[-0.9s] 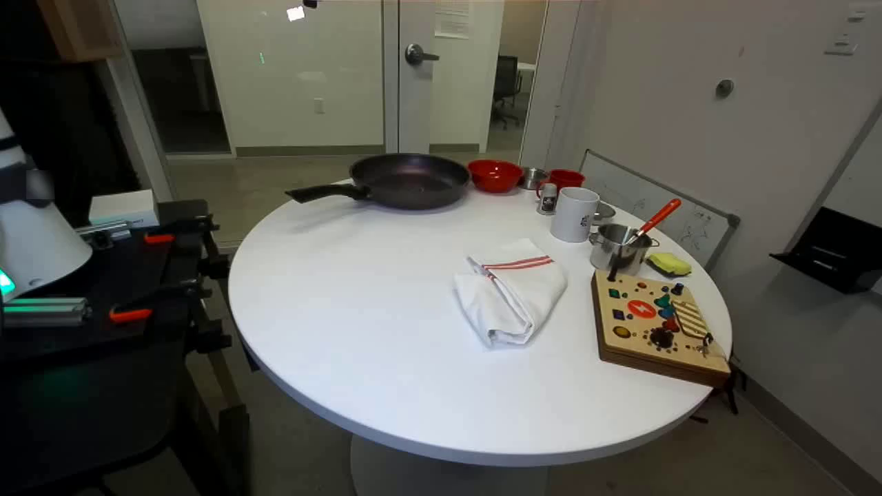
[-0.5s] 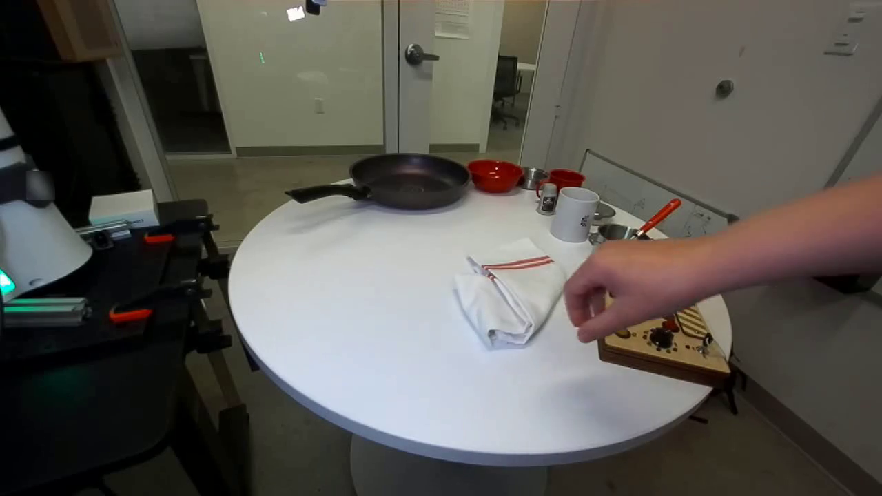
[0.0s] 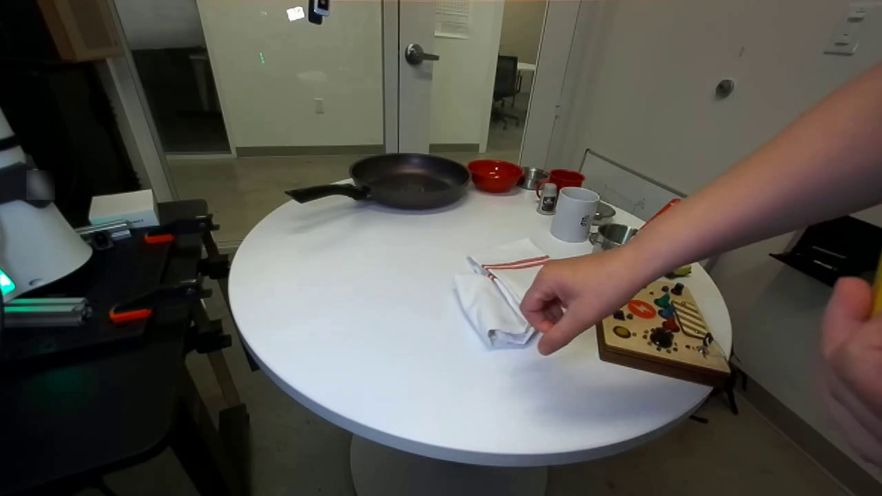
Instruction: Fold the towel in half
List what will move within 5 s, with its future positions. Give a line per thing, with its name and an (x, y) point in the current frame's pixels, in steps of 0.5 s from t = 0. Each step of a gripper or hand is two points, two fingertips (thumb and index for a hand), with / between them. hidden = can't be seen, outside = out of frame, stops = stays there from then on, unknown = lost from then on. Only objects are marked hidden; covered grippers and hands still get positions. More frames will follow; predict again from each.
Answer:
yellow emergency stop box with red button: (878, 289) (794, 266) (773, 276) (834, 246) hidden hidden hidden hidden hidden hidden hidden
hand on the left: (543, 350)/(543, 329) (630, 22)/(555, 97) (604, 162)/(577, 182) outside outside outside outside outside outside outside outside
hand on the right: (881, 262)/(849, 281) (745, 187)/(594, 268) (694, 216)/(631, 261) (802, 185)/(766, 231) outside outside outside outside outside outside outside
gripper: (324, 16)/(318, 25) (324, 16)/(318, 25) (324, 16)/(318, 25) (324, 16)/(318, 25) (332, 13)/(327, 23) (399, 59)/(397, 73) (391, 195)/(412, 201) (374, 279)/(422, 275) (408, 220)/(460, 219) (440, 165)/(483, 166) (424, 178)/(476, 185)

